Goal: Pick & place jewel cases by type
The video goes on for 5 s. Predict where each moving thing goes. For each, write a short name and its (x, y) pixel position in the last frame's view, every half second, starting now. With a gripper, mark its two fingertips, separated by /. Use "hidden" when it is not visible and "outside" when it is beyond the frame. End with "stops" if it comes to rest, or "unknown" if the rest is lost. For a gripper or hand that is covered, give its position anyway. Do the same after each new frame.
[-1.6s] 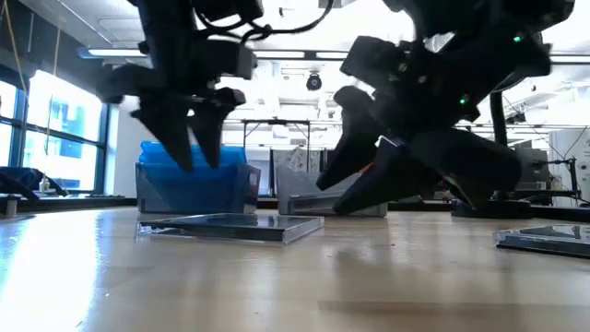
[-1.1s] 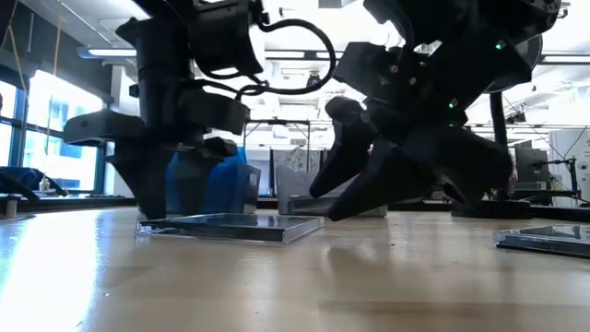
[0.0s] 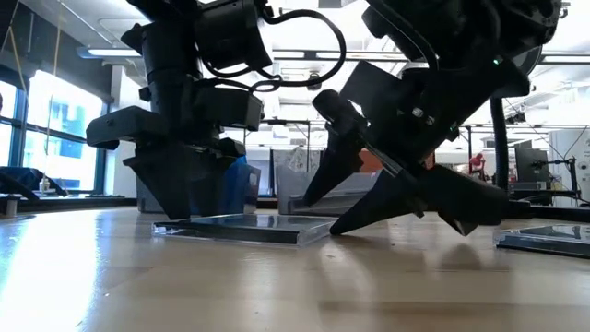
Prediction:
clear jewel case with black tray: (245, 228) (250, 209) (254, 190) (262, 172) (282, 163) (299, 155) (304, 154) (314, 149) (326, 125) (331, 143) (334, 194)
left gripper: (183, 224)/(209, 219) (185, 221)/(212, 215) (187, 218)/(215, 212) (193, 214)/(221, 208) (215, 206)/(237, 200) (233, 198)/(252, 193) (229, 198)/(249, 193) (157, 189)/(186, 185) (120, 169)/(151, 166) (123, 165)/(152, 163) (126, 166)/(155, 163)
right gripper: (331, 231)/(305, 204) (332, 195)/(306, 167) (333, 159)/(308, 130) (336, 129)/(313, 100) (348, 122)/(333, 96) (355, 115)/(350, 94) (346, 112)/(348, 100) (338, 108)/(341, 98) (336, 97)/(339, 89) (336, 109)/(336, 101) (336, 140)/(333, 131)

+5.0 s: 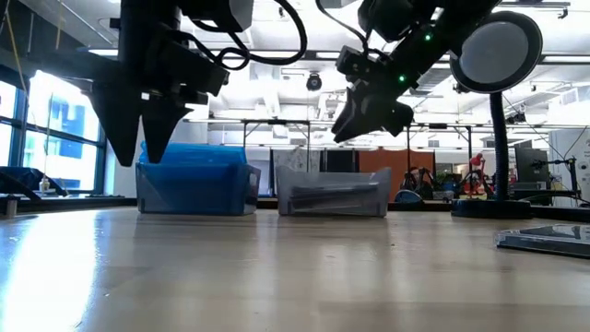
clear jewel case with printed disc: (566, 240) (566, 240) (566, 240) (565, 240) (561, 240) (537, 237) (513, 234) (510, 233) (538, 231) (544, 231) (507, 231)
left gripper: (126, 166)/(155, 163) (191, 167)/(209, 165) (256, 169)/(263, 167) (362, 179)/(376, 163) (378, 198)/(397, 183) (412, 206)/(428, 183) (442, 211)/(462, 190) (426, 217)/(448, 207) (412, 226)/(431, 222) (419, 220)/(435, 218) (413, 220)/(429, 218)
right gripper: (336, 140)/(333, 131) (459, 148)/(425, 147) (583, 157)/(518, 163) outside outside outside (588, 219)/(537, 205) (588, 215)/(558, 198) outside outside (588, 234)/(561, 226)

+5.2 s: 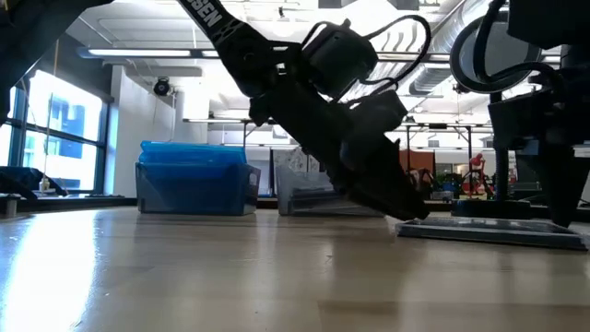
clear jewel case with printed disc: (489, 231) (464, 232) (420, 235) (416, 236) (411, 236) (409, 236) (404, 235) (394, 232) (373, 220) (350, 196) (332, 162)
left gripper: (409, 221)/(425, 219) (356, 226)/(365, 206) (315, 226)/(321, 219) (300, 233)/(305, 229) (289, 239)/(303, 234) (289, 241)/(303, 234) (291, 241)/(303, 234) (290, 239)/(301, 232) (284, 231)/(293, 224) (280, 206)/(288, 200) (287, 158)/(294, 150)
right gripper: (588, 234)/(561, 226) (525, 224)/(486, 218) (482, 213)/(447, 200) (503, 231)/(463, 220) (490, 236)/(458, 228) (484, 236)/(455, 229) (481, 236)/(452, 229) (473, 234)/(447, 227) (447, 221)/(427, 212) (415, 198)/(403, 186) (380, 160)/(377, 145)

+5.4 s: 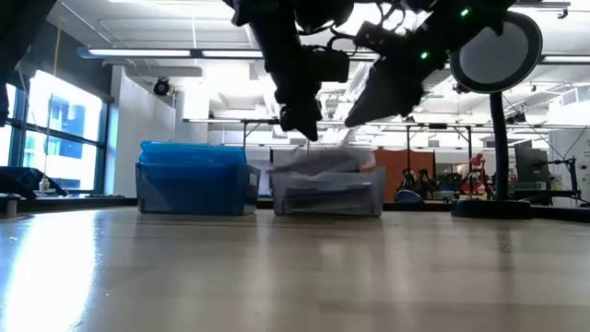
clear jewel case with printed disc: (323, 162) (387, 223) (389, 223) (389, 223) (389, 223) (389, 223) (389, 223) (389, 223) (395, 223) (400, 224) (407, 209)
left gripper: (313, 141)/(317, 136) (303, 149)/(307, 145) (313, 159)/(320, 154) (218, 158)/(227, 152) (247, 171)/(256, 161) (277, 184)/(286, 170) (297, 225)/(301, 219) (305, 219)/(315, 210) (317, 222)/(330, 208) (328, 226)/(342, 209) (338, 197)/(353, 177)
right gripper: (348, 126)/(346, 122) (351, 140)/(349, 136) (391, 156)/(377, 147) (376, 202)/(366, 189) (411, 207)/(400, 195) (446, 213)/(433, 202) (443, 211)/(432, 206) (452, 220)/(436, 214) (450, 224)/(433, 218) (447, 224)/(429, 218) (457, 220)/(437, 215)

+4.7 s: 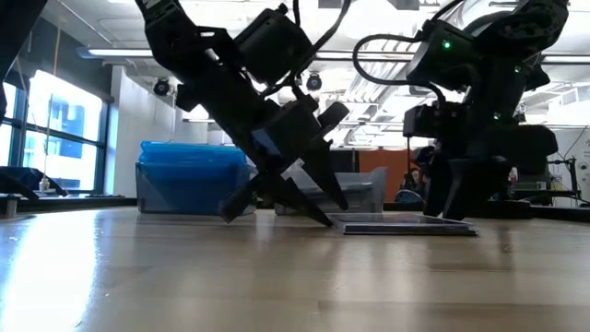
clear jewel case with printed disc: (401, 224) (411, 199) (421, 173) (314, 209) (271, 223) (272, 223) (274, 223) (294, 223) (305, 220) (304, 216) (303, 211)
left gripper: (331, 226)/(346, 208) (342, 178)/(359, 156) (354, 129)/(372, 104) (353, 150)/(370, 133) (284, 152)/(296, 141) (193, 153)/(199, 148) (197, 204)/(202, 199) (215, 225)/(220, 220) (225, 225)/(231, 221) stops
right gripper: (447, 223)/(428, 218) (463, 219)/(443, 213) (479, 214)/(459, 207) (424, 195)/(404, 193) (391, 189)/(374, 186) (375, 196)/(362, 190) (369, 217)/(354, 210) (357, 224)/(342, 217) (350, 218)/(334, 211) (349, 210)/(332, 202) (355, 203)/(332, 194)

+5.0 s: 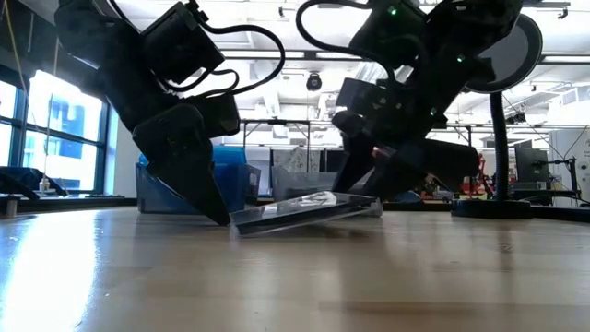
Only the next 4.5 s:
clear jewel case with printed disc: (303, 211) (302, 205) (284, 189) (244, 164) (237, 153) (235, 151) (231, 156) (227, 160) (232, 147) (265, 108)
left gripper: (224, 226)/(230, 221) (223, 226)/(229, 222) (214, 223)/(222, 217) (193, 214)/(208, 205) (191, 212)/(207, 203) (191, 212)/(207, 203) (175, 203)/(194, 194) (160, 194)/(181, 185) (156, 179)/(176, 173) (173, 173)/(182, 169)
right gripper: (355, 203)/(332, 194) (349, 193)/(329, 184) (335, 172)/(318, 160) (310, 139)/(299, 120) (301, 127)/(285, 103) (301, 129)/(282, 101) (293, 145)/(288, 103) (285, 160)/(293, 106) (285, 149)/(292, 132) (292, 107)/(299, 98)

